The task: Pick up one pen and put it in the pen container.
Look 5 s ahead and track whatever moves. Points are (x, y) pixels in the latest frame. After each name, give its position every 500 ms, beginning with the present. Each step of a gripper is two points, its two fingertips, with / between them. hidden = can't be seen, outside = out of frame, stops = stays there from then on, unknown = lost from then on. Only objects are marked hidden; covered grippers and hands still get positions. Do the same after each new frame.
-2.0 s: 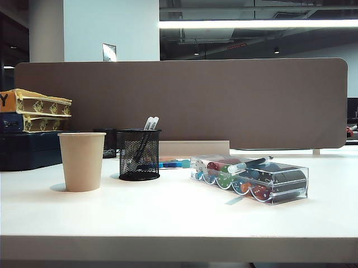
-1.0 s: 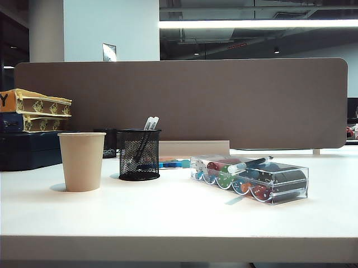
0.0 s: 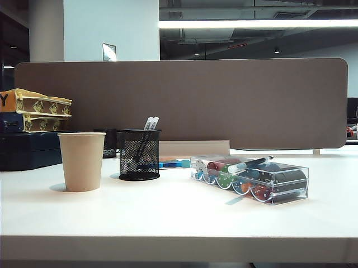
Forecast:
robot's left gripper: outside outside outside outside outside (38, 20)/(44, 14) (71, 64)/(77, 58) (75, 63)/(81, 57) (136, 55)/(142, 48) (185, 92)/(193, 87) (195, 104)/(203, 100)
robot's right gripper: outside outside outside outside outside outside (357, 21)/outside (340, 35)/(352, 43) (331, 31)/(342, 38) (329, 29)/(342, 37) (321, 36)/(335, 43)

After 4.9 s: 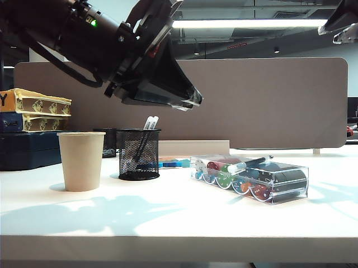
robot's left gripper: (193, 103)/(201, 98) (204, 116)/(218, 111) (229, 123)/(244, 118) (227, 151)/(242, 148) (233, 160)/(248, 158) (241, 160)/(256, 159) (231, 173)/(246, 175) (233, 169)/(247, 170) (236, 170)/(244, 170) (235, 170)/(241, 170) (231, 172)/(237, 173)
robot's right gripper: (322, 32)/(335, 40) (318, 46)/(333, 55) (319, 52)/(334, 61) (320, 59)/(335, 67) (320, 62)/(335, 70) (320, 62)/(336, 70) (321, 62)/(337, 70) (321, 62)/(337, 70) (321, 63)/(337, 71) stops

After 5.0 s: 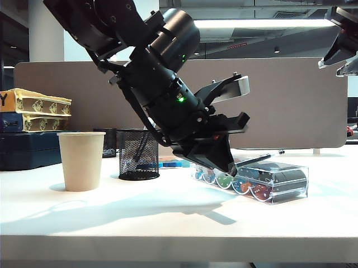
black pen with translucent white cap: (249, 161) (247, 150) (242, 109) (223, 77) (208, 59) (205, 39) (206, 38) (206, 36) (207, 36) (204, 35) (188, 48)
robot's left gripper: (231, 172)/(237, 173) (230, 159)/(234, 160) (226, 118)/(230, 118) (204, 83)/(208, 83) (189, 64)/(193, 64) (190, 46)/(194, 46) (193, 47)/(196, 46) (192, 47)/(196, 47) (189, 53)/(201, 52) (149, 63)/(169, 64) (102, 64)/(122, 65)
robot's right gripper: (322, 65)/(338, 73) (322, 65)/(338, 73) (316, 62)/(331, 72) (294, 31)/(308, 46) (239, 31)/(249, 48) (228, 21)/(236, 41) (222, 26)/(226, 35) (222, 25)/(223, 28) (222, 25)/(223, 28) (217, 22)/(217, 24) (198, 32)/(199, 34)

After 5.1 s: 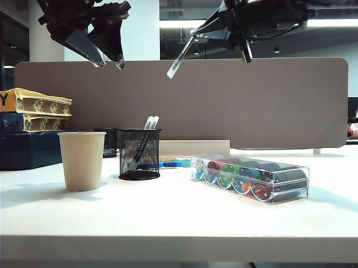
black pen with translucent white cap: (185, 51) (178, 69) (178, 71) (184, 71) (183, 63) (155, 76) (141, 89) (141, 112) (143, 132) (146, 142) (146, 142)
robot's left gripper: (103, 64)/(122, 66) (73, 69)/(92, 71) (70, 70)/(89, 72) (70, 70)/(89, 72) (70, 70)/(89, 72) (70, 70)/(89, 72) (68, 70)/(87, 72) (68, 70)/(87, 72) (68, 70)/(87, 72) (68, 70)/(87, 72) (67, 65)/(86, 67)
robot's right gripper: (194, 33)/(195, 35) (183, 50)/(185, 52) (182, 51)/(183, 53) (188, 52)/(190, 53) (185, 41)/(187, 42) (152, 54)/(153, 54) (136, 65)/(138, 66) (136, 87)/(138, 88) (139, 108)/(141, 109) (139, 107)/(146, 109) (154, 74)/(161, 76)

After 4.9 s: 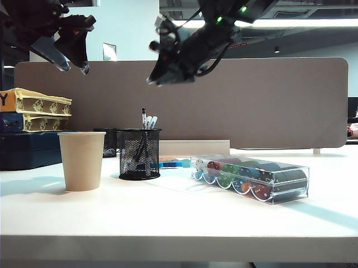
robot's left gripper: (68, 69)/(87, 72) (58, 28)/(78, 30) outside/(66, 1) (34, 2)/(55, 4) outside (5, 1)/(28, 1) outside/(14, 2) outside outside outside outside/(2, 66)
robot's right gripper: (150, 80)/(157, 82) (168, 30)/(175, 34) outside outside outside outside outside (355, 36)/outside (347, 24)/outside (346, 26)/outside (339, 77)/outside

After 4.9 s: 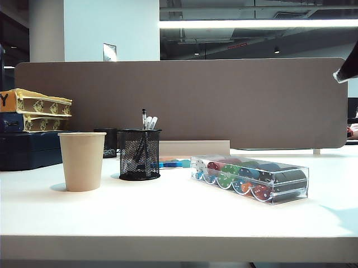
robot's left gripper: outside/(0, 54) outside outside/(2, 50) outside/(15, 19) outside/(12, 23) outside/(10, 45) outside outside outside outside outside
robot's right gripper: (339, 72)/outside (344, 85)/outside (336, 47)/outside (326, 10)/(357, 18) (314, 16)/(341, 21) (314, 37)/(350, 39) outside outside outside outside outside

